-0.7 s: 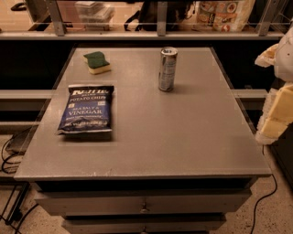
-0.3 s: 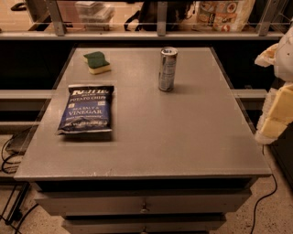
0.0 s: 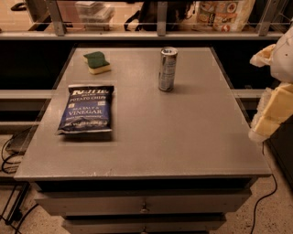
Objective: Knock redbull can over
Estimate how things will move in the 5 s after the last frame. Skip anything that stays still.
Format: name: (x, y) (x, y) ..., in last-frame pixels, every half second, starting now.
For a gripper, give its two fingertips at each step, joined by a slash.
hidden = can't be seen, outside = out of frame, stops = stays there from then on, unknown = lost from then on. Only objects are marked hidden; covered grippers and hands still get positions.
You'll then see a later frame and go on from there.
silver Red Bull can: (168, 69) (168, 69) (168, 69) (168, 69) (168, 69) (168, 69) (168, 69) (168, 69) (167, 69) (167, 67) (175, 64)
robot gripper: (255, 138)/(252, 61) (235, 130)/(237, 61) (225, 126)/(232, 61) (217, 120)/(227, 58) (199, 106)/(216, 50) (185, 97)/(202, 49) (173, 91)/(189, 48) (164, 88)/(178, 49) (159, 79)/(172, 51) (158, 71)/(170, 51) (167, 69)/(176, 47)

